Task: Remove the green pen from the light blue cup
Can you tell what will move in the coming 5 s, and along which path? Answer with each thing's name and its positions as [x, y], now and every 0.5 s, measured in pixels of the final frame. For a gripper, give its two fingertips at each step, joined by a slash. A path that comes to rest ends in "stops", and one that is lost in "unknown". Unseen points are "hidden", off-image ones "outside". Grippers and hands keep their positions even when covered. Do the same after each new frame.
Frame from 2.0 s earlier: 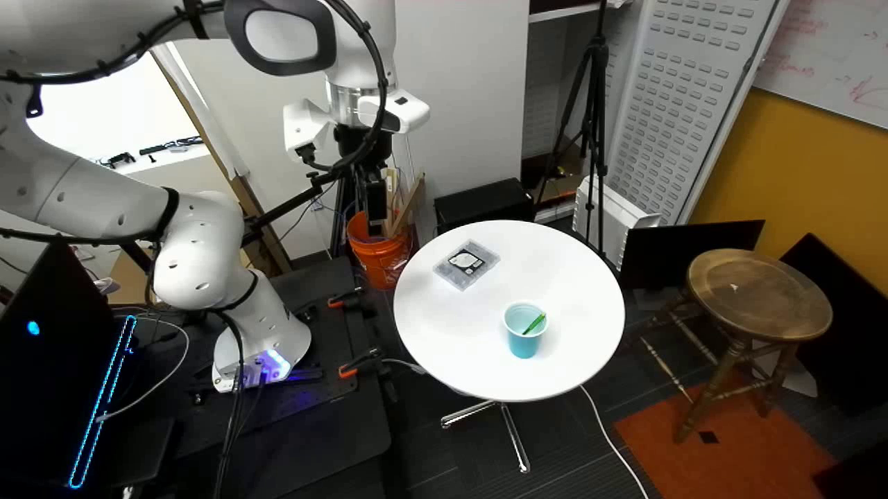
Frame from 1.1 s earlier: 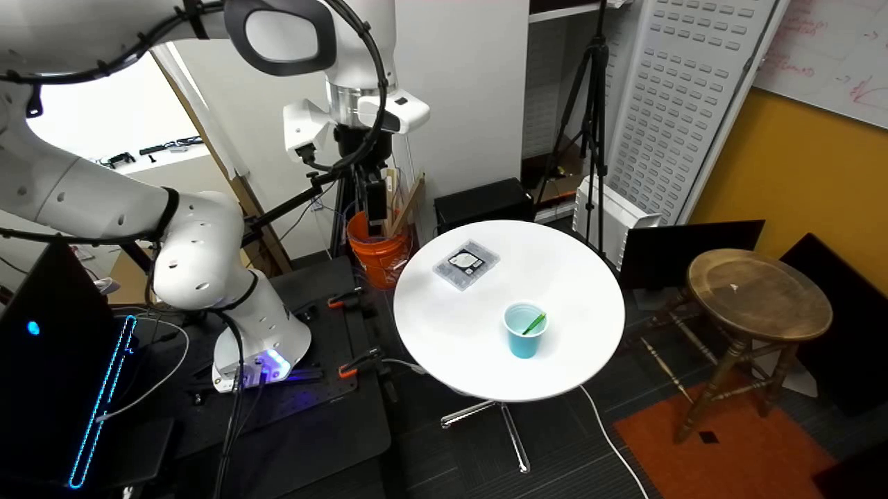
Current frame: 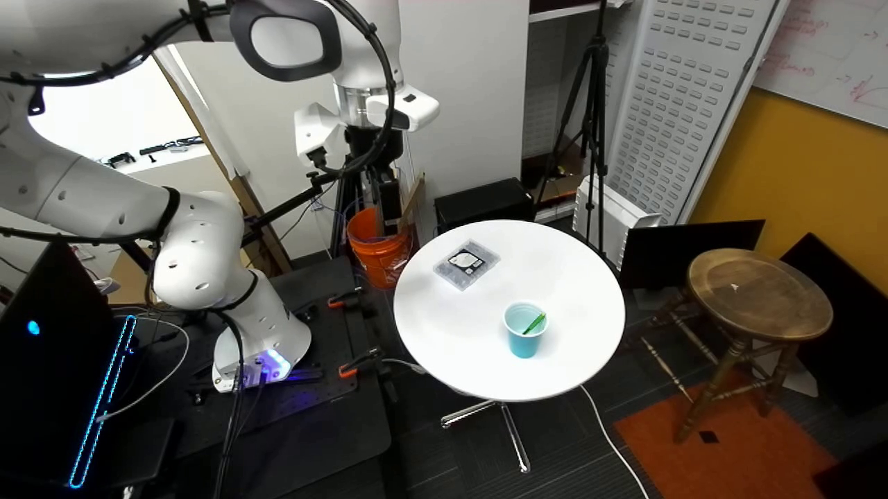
gripper: [394, 232]/[382, 204] [441, 237]/[426, 211] [479, 270]/[464, 241] [499, 298]/[483, 268] [518, 316]/[500, 286] [535, 319]/[514, 292] [543, 311]/[520, 284] [545, 316]/[523, 289] [544, 317]/[522, 290] [539, 318]/[518, 292] [534, 316]/[519, 297]

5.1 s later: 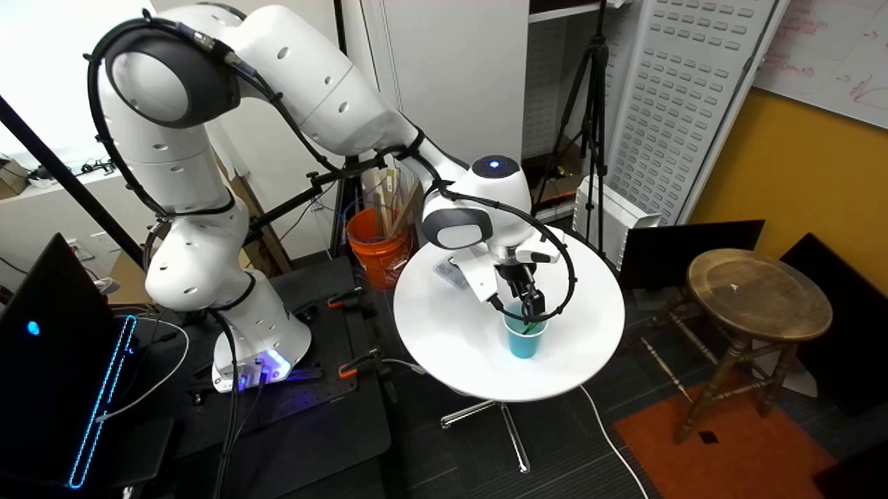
green pen: [530, 328] [530, 328] [530, 328] [530, 328] [531, 328] [534, 325] [536, 313] [547, 287] [559, 262] [550, 250] [538, 243]
gripper: [535, 317]/[519, 297] [534, 324]/[522, 307] [539, 324]/[529, 309] [541, 327]/[531, 313] [537, 322]/[534, 318] [544, 318]/[542, 314] [535, 308]/[532, 304] [544, 298]/[542, 295] [560, 252]/[556, 249] [550, 219]/[546, 218] [545, 229]/[541, 227]

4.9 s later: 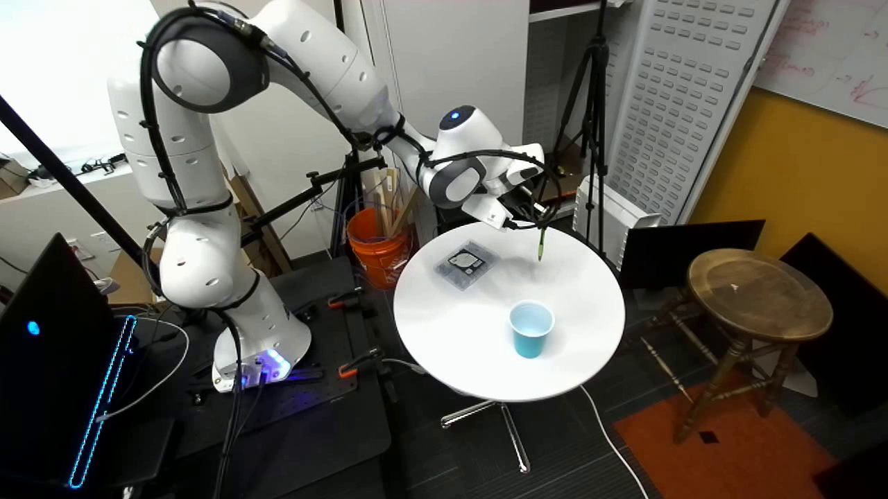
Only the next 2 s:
green pen: [541, 240] [521, 261] [508, 274] [505, 277] [502, 280]
gripper: [546, 226]/[543, 224] [529, 252]/[526, 250] [517, 263]/[514, 261] [522, 267]/[508, 256] [528, 266]/[505, 249]

